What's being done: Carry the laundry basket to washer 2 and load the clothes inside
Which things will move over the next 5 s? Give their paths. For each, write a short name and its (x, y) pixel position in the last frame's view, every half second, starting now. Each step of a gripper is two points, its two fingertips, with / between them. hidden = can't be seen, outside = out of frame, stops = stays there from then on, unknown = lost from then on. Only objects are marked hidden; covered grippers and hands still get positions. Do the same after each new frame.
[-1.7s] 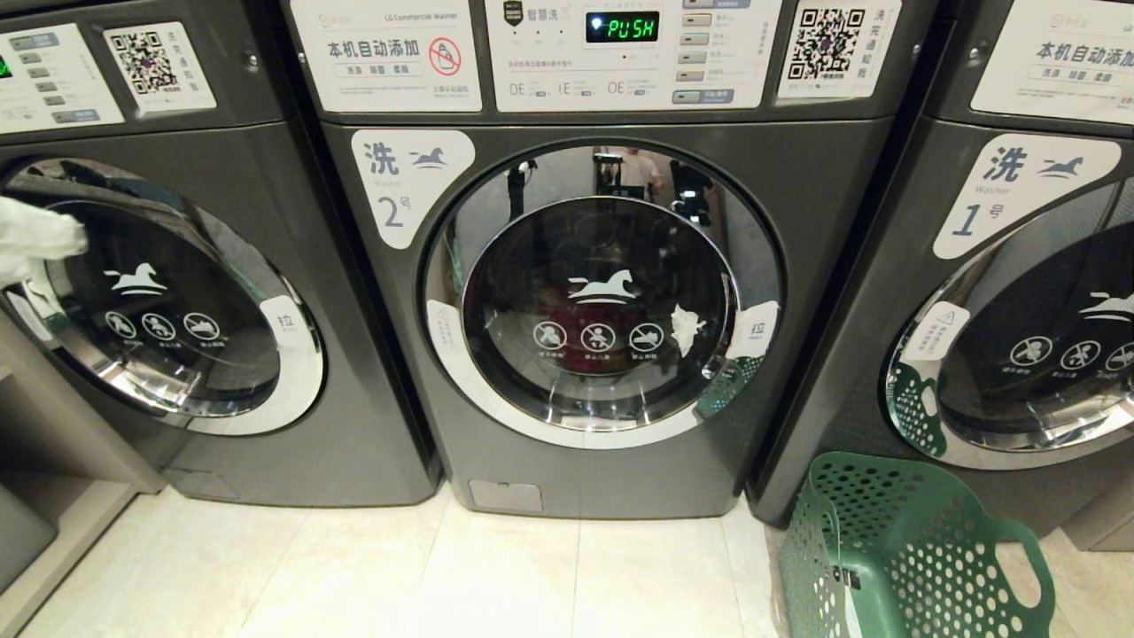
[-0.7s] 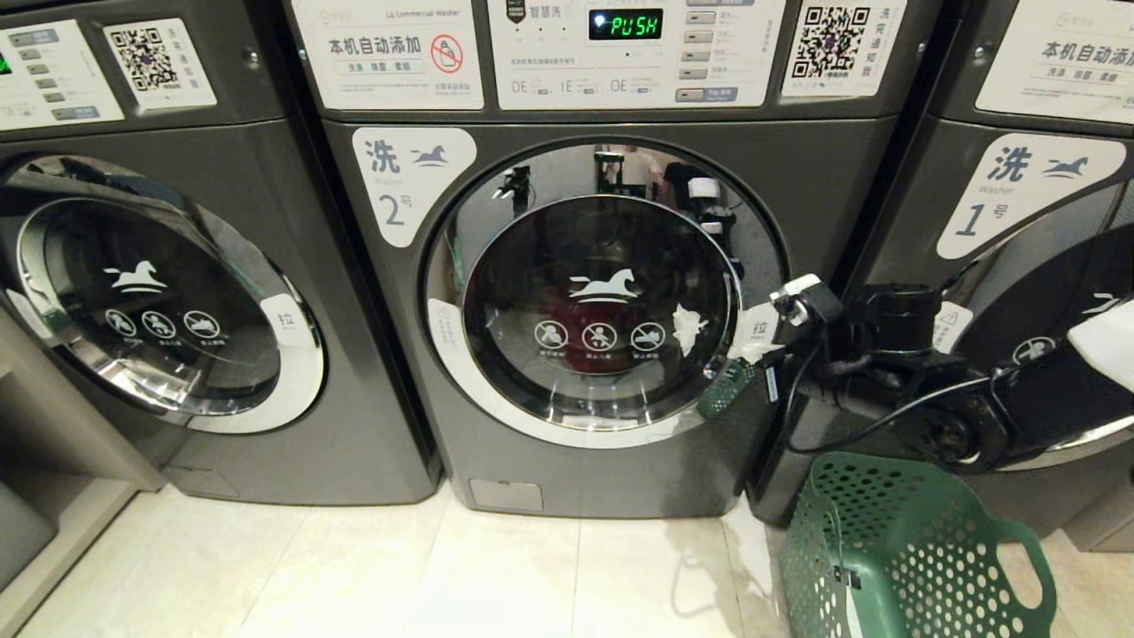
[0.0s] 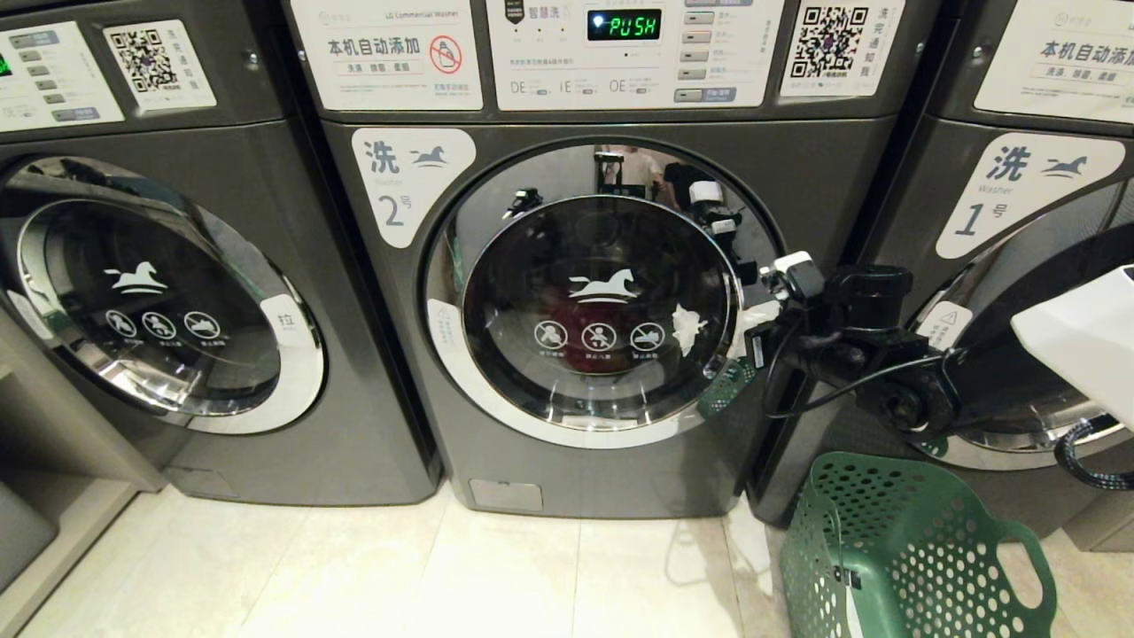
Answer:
round chrome-rimmed washer door: (604, 294) (601, 293) (601, 292) (602, 291) (602, 291) (602, 291) (602, 291) (602, 291) (603, 308) (604, 340) (603, 378)
robot's right gripper: (751, 314)/(753, 313) (740, 307)/(742, 307) (779, 286)/(782, 285) (984, 529)/(988, 528) outside outside stops

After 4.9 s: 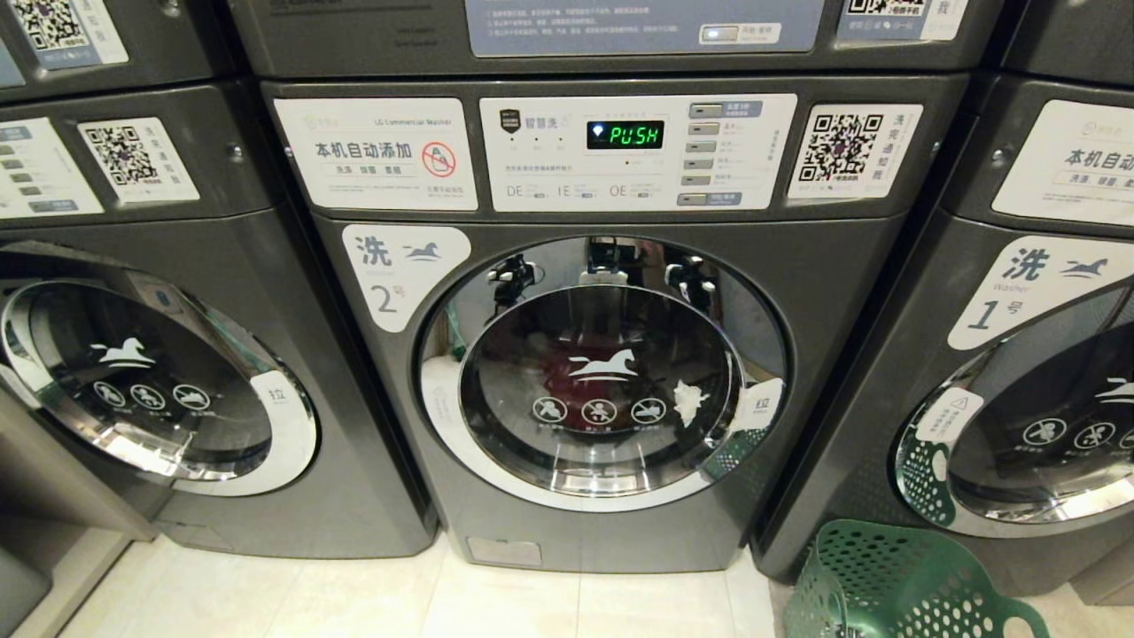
round chrome-rimmed washer door: (604, 372) (602, 408) (601, 431) stops
robot's right gripper: outside outside outside outside (968, 383)/(971, 381) (757, 278)/(759, 276) (710, 267)/(712, 266) (684, 260)/(686, 259) (681, 259)/(683, 258) (674, 319)/(677, 318) (679, 310)/(681, 308)

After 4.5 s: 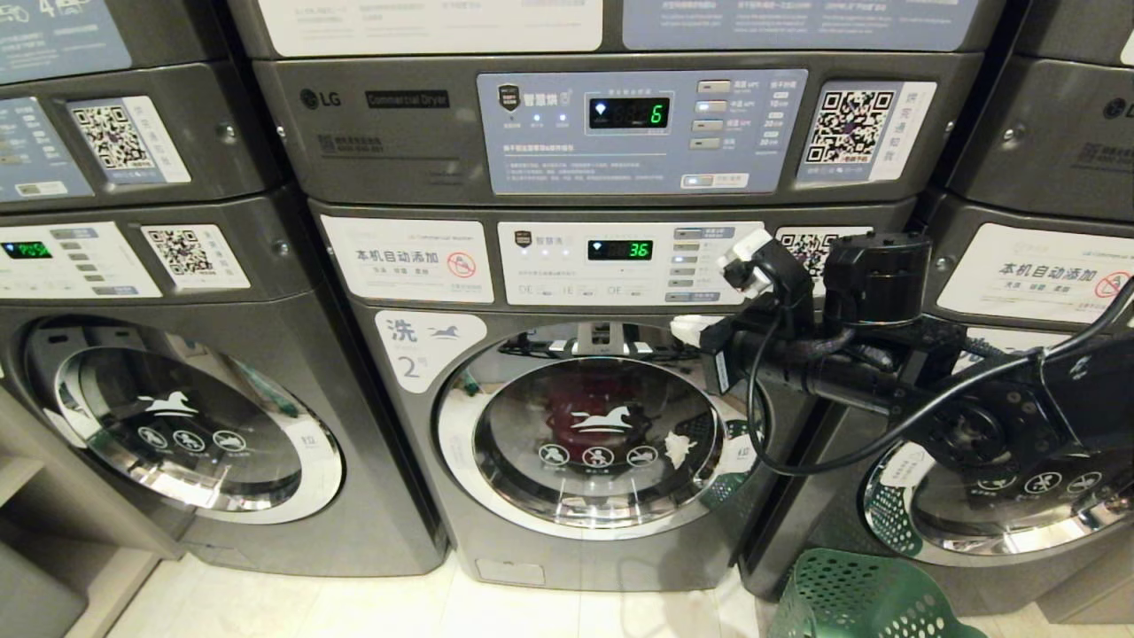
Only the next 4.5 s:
robot's right gripper: (674, 319)/(677, 318) (680, 308)/(682, 307) (683, 299)/(685, 297) (681, 294)/(684, 293) (681, 292)/(683, 291) (698, 290)/(701, 289) (704, 297)/(706, 296) (720, 304)/(722, 303) (1019, 431)/(1022, 429) outside

